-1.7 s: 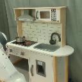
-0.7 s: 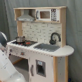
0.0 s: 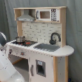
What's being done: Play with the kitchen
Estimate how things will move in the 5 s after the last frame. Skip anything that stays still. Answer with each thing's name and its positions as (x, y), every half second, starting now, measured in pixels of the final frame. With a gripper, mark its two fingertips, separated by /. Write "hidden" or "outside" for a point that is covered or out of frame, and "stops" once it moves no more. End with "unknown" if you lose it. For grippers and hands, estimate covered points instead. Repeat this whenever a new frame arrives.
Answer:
white robot gripper: (6, 43)/(11, 53) (7, 46)/(10, 54) (8, 48)/(8, 55) (8, 49)/(8, 55) (7, 47)/(7, 53) (4, 45)/(5, 52) outside outside outside outside outside

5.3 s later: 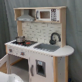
white oven door with window: (2, 70) (2, 70) (2, 70) (2, 70) (2, 70) (2, 70) (2, 70) (2, 70) (3, 71) (9, 71) (14, 70)
white robot gripper: outside outside outside outside outside outside outside outside outside (11, 65)/(11, 74) (15, 64)/(14, 72)

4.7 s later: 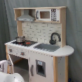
white oven door with window: (11, 71) (15, 70) (18, 69) (18, 69) stops
white robot gripper: (11, 65)/(11, 74) (17, 63)/(16, 72) (18, 60)/(17, 69) (16, 57)/(15, 66) (12, 55)/(12, 63) (9, 50)/(9, 58) (7, 43)/(7, 52) (6, 36)/(6, 45) (7, 31)/(6, 41) (7, 28)/(7, 37) (8, 25)/(9, 35)

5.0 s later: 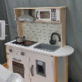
white robot gripper: (8, 25)/(9, 35) (10, 25)/(10, 34) (12, 24)/(11, 33) (13, 24)/(12, 32) (14, 24)/(14, 32) (15, 26)/(14, 33) (16, 28)/(14, 35) (18, 30)/(16, 35) (19, 31)/(17, 36) (20, 32)/(17, 36) (20, 33)/(17, 36)

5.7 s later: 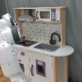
white robot gripper: (19, 34)/(16, 37) (19, 35)/(16, 37) (19, 35)/(16, 37) (19, 35)/(16, 37) (19, 35)/(16, 37) (19, 35)/(16, 37) (19, 35)/(16, 37) (20, 35)/(16, 37) (20, 36)/(17, 37) (20, 38)/(18, 40) (19, 37)/(18, 39)

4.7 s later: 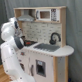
small steel pot: (20, 39) (20, 37) (19, 35) (18, 35) (18, 34) (19, 34) (22, 34) (24, 35) (25, 36) (26, 37) hidden
white robot gripper: (20, 39)/(19, 40) (19, 37)/(18, 38) (18, 35)/(18, 36) (17, 34)/(17, 35) (17, 33)/(16, 34) (19, 33)/(18, 34) (21, 33)/(20, 34) (23, 34)/(22, 35) (24, 35)/(23, 36) (25, 36)/(24, 37) (26, 38)/(25, 39)

